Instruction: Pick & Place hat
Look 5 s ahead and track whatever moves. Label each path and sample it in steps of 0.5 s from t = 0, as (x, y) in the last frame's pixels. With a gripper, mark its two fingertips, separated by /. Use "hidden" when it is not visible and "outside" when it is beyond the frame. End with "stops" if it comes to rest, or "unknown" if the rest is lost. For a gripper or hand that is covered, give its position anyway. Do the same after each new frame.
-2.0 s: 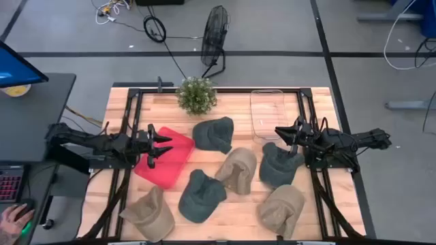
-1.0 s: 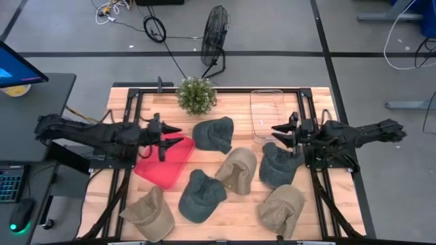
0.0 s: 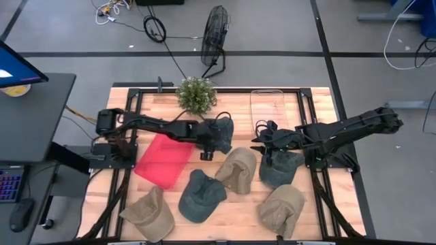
dark green cap: (213, 135) (204, 137) (194, 139) (185, 142) (177, 145) (169, 148) (161, 152) stops
dark green cap: (201, 197) (201, 197) (201, 197) (201, 197) (201, 197) (201, 197) (201, 197) (201, 197) (191, 188) (178, 176) (163, 165)
robot's left gripper: (218, 138)/(217, 145) (214, 138)/(214, 141) (219, 127)/(219, 127) (185, 142)/(185, 142) (171, 152)/(171, 152) (169, 154)/(172, 158) (194, 165)/(194, 173) (197, 192)/(194, 200) (197, 198)/(195, 202) (189, 194)/(189, 195) (157, 167)/(157, 167)
robot's right gripper: (250, 147)/(252, 141) (250, 147)/(251, 141) (250, 147)/(252, 141) (252, 148)/(253, 142) (250, 150)/(252, 144) (248, 151)/(250, 145) (244, 154)/(245, 149) stops

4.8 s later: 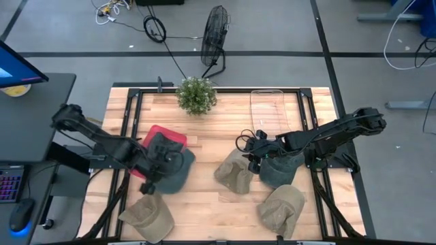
dark green cap: (170, 169) (157, 161) (157, 158) (159, 155) (161, 157) stops
robot's left gripper: (166, 173)/(166, 174) (151, 163)/(151, 163) (156, 163)/(156, 163) (151, 159)/(151, 159) (160, 163)/(159, 164) (164, 159)/(163, 166) (179, 144)/(180, 152) (184, 144)/(185, 153) (190, 144)/(191, 153) (194, 140)/(197, 149) (194, 148)/(196, 156)
robot's right gripper: (242, 156)/(244, 150) (242, 156)/(244, 150) (243, 156)/(244, 150) (243, 156)/(244, 150) (243, 156)/(245, 150) (242, 156)/(244, 150) (241, 153)/(242, 148) (250, 159)/(251, 153) (267, 170)/(270, 161) (274, 169)/(278, 160) (275, 169)/(276, 167)

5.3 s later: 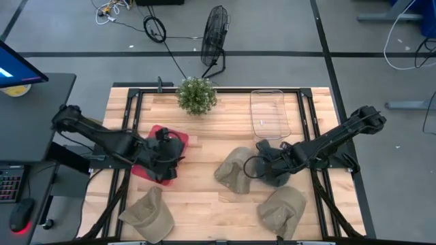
dark green cap: (274, 164) (225, 148) (203, 151) (202, 157) (196, 157) (183, 154) (160, 159) stops
robot's left gripper: (183, 148)/(184, 157) (175, 139)/(177, 148) (182, 144)/(182, 154) (201, 157)/(200, 166) (201, 163)/(201, 164) (183, 161)/(183, 161) (152, 166)/(152, 166) (155, 167)/(155, 167) (155, 161)/(155, 167) (169, 157)/(170, 166) (176, 153)/(179, 161)
robot's right gripper: (270, 165)/(271, 165) (225, 152)/(225, 152) (199, 154)/(199, 154) (204, 165)/(204, 164) (205, 166)/(205, 166) (212, 174)/(211, 166) (216, 179)/(214, 170) (216, 179)/(214, 170) (215, 178)/(214, 169) (217, 180)/(215, 171) (231, 176)/(231, 167)

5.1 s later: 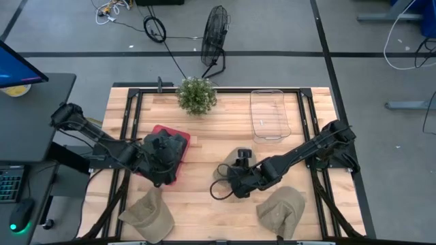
tan cap: (237, 170) (236, 170) (233, 166) (230, 166) (237, 155) (252, 134) (267, 113) (269, 114) stops
robot's left gripper: (181, 154)/(183, 161) (190, 149)/(192, 156) stops
robot's right gripper: (232, 174)/(233, 165) (233, 173)/(236, 164) (236, 167)/(239, 160) (236, 162)/(236, 161) (228, 161)/(228, 161) (250, 123)/(250, 123) (271, 105)/(271, 105) (268, 109)/(268, 109) (272, 111)/(273, 109) (249, 120)/(251, 113) (251, 119)/(253, 113)

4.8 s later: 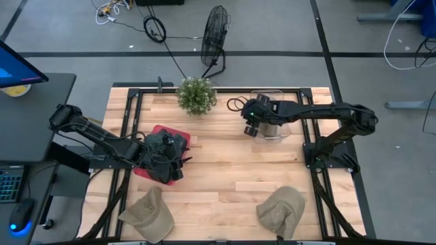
tan cap: (281, 211) (281, 211) (281, 211) (281, 211) (281, 211) (281, 211) (280, 205) (276, 174) (271, 143) (273, 110) (270, 116)
robot's right gripper: (247, 118)/(249, 112) (253, 120)/(255, 115) (263, 121)/(263, 120) (262, 127)/(263, 124) (265, 180)/(268, 171) (281, 213)/(283, 203) (284, 211)/(285, 202) (285, 203)/(285, 202) (270, 152)/(270, 152) (272, 108)/(272, 108) (269, 113)/(269, 113)

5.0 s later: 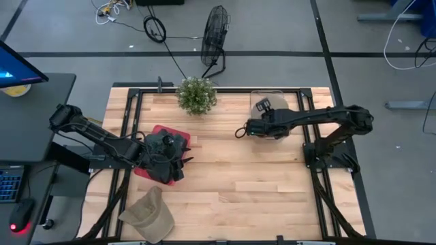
robot's left gripper: (191, 150)/(193, 157) (191, 150)/(193, 157) (191, 150)/(193, 157) (191, 150)/(193, 157) (191, 150)/(193, 157) (191, 150)/(193, 157) (191, 150)/(193, 157) (191, 150)/(193, 157) (193, 163)/(193, 170) (175, 185)/(176, 192) (146, 211)/(149, 218)
robot's right gripper: (269, 113)/(269, 113) (271, 111)/(271, 110) (272, 112)/(272, 108) (258, 118)/(263, 114) (257, 118)/(263, 114) (262, 119)/(268, 116) (263, 119)/(269, 116) (275, 117)/(276, 116) (271, 121)/(275, 118) (258, 123)/(264, 117) (228, 135)/(232, 127)

